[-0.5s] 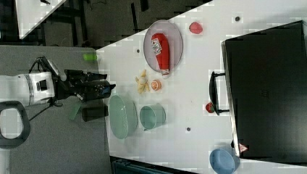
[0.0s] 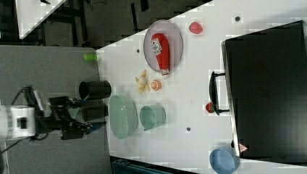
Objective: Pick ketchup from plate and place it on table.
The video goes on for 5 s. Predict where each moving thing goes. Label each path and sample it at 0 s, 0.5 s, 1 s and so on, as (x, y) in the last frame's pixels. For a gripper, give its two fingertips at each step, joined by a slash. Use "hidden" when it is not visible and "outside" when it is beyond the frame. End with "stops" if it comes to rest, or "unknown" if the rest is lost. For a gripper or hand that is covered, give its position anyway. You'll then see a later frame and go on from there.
red ketchup bottle: (161, 52) (161, 52) (161, 52) (161, 52) (161, 52) (160, 51) (159, 48) (154, 47) (140, 50) (147, 66) (154, 83)
black robot gripper: (85, 101)/(105, 124) (112, 92)/(124, 107) (138, 82)/(142, 89) (162, 72)/(159, 73) (166, 61)/(160, 63) (168, 55)/(161, 56) (168, 53)/(162, 54) (164, 52)/(158, 53) (149, 56)/(145, 57) (156, 74)/(151, 75) (163, 92)/(156, 93)

